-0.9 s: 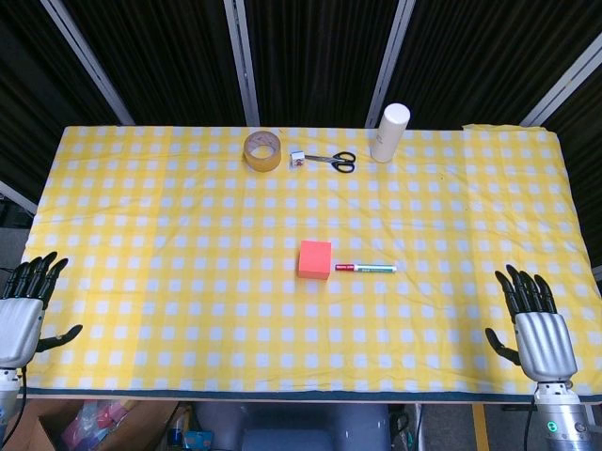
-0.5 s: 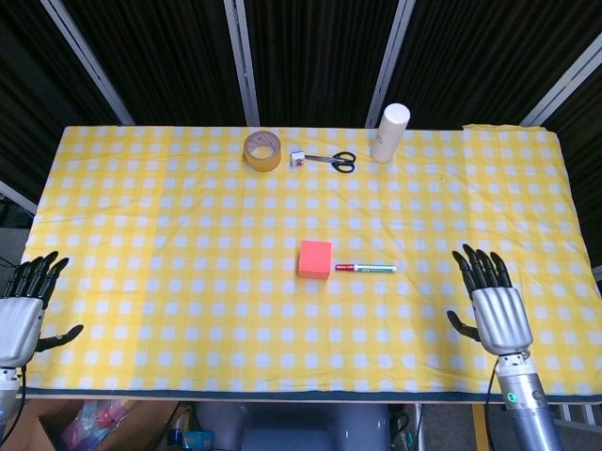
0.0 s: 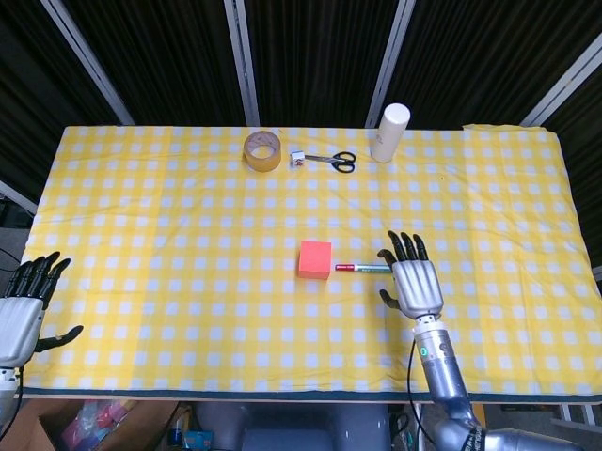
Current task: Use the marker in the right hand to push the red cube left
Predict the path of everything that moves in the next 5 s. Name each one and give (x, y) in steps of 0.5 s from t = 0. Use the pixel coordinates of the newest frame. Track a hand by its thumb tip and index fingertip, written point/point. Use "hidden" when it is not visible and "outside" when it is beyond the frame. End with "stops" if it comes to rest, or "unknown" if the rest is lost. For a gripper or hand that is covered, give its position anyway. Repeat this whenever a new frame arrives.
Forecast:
red cube: (315, 260) (315, 260) (315, 260) (315, 260) (315, 260) (315, 260) (315, 260) (312, 260) (297, 261) (295, 262) (288, 261)
marker with red cap: (366, 269) (366, 269) (366, 269) (366, 269) (364, 269) (372, 256) (381, 256) (365, 260) (345, 263) (350, 264) (339, 264)
right hand: (381, 290)/(379, 254) (366, 283)/(364, 253) (358, 278)/(356, 253) (358, 274)/(358, 258) (358, 271)/(358, 262) (366, 259)/(366, 251) (375, 259)/(376, 251) (359, 263)/(359, 255) (339, 266)/(339, 257) (343, 267)/(343, 259) (332, 267)/(332, 258)

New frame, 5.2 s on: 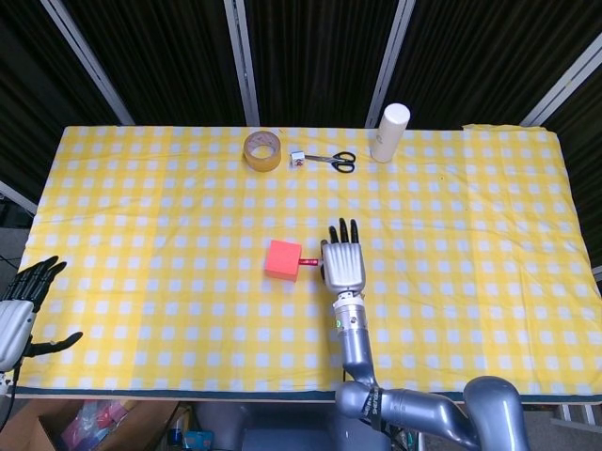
red cube: (283, 260) (259, 261) (260, 261) (257, 261) (243, 261) (230, 260) (229, 260) (232, 260) stops
marker with red cap: (330, 263) (305, 265) (316, 266) (308, 269) (284, 270) (262, 272) (261, 272) (278, 269) (323, 261) (374, 258) (395, 255)
left hand: (82, 333)/(66, 262) (79, 334)/(61, 263) (77, 335)/(58, 264) (79, 337)/(62, 265) (77, 340)/(60, 268) (71, 341)/(51, 269) (68, 341)/(47, 268) (69, 340)/(49, 268) (73, 340)/(54, 269) (80, 340)/(64, 269) (82, 339)/(67, 269)
right hand: (323, 266)/(324, 257) (297, 269)/(297, 260) (309, 270)/(310, 260) (300, 272)/(302, 263) (277, 274)/(277, 264) (256, 276)/(256, 266) (254, 276)/(254, 267) (271, 273)/(271, 264) (316, 264)/(317, 255) (367, 260)/(369, 251) (392, 264)/(393, 248)

